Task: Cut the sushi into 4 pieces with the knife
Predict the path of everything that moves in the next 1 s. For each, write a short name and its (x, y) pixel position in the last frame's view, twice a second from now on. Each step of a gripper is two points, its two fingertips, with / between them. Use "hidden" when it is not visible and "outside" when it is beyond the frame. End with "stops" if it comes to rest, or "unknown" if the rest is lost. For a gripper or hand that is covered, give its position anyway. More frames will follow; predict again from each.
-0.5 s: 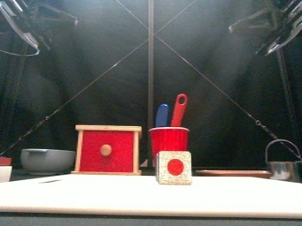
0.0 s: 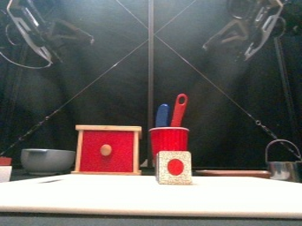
left gripper: (62, 62)/(93, 41) (67, 69)/(100, 52) (67, 69)/(100, 52)
right gripper: (204, 48)/(235, 61) (182, 71)/(186, 72) (173, 95)/(176, 96)

